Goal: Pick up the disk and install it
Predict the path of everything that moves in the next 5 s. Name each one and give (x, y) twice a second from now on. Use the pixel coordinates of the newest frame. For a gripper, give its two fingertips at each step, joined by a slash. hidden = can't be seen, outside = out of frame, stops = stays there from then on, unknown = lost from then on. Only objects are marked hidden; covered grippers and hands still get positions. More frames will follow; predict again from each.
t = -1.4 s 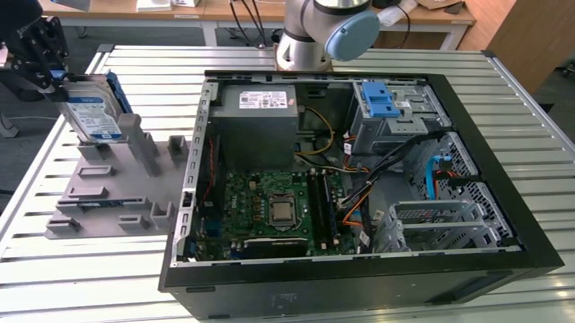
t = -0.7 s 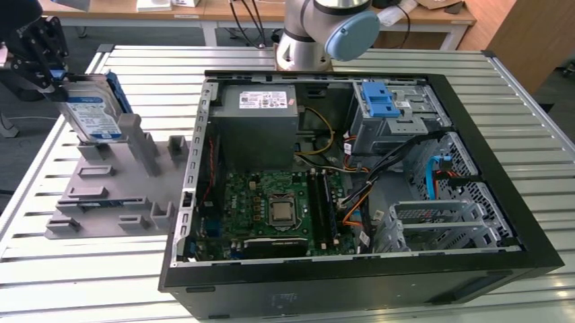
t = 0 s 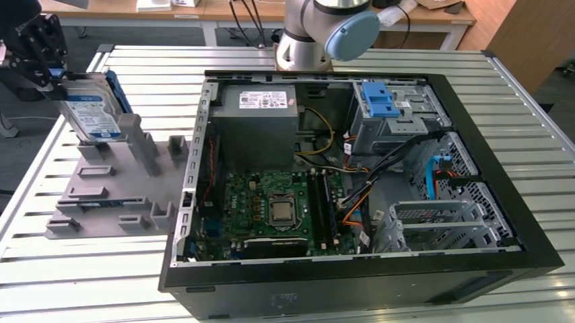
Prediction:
gripper: (67, 90)/(60, 101) (66, 88)/(59, 99) (65, 86)/(58, 97) (64, 85)/(57, 96) (64, 85)/(56, 96) (63, 84)/(56, 95) (62, 83)/(55, 94) stops

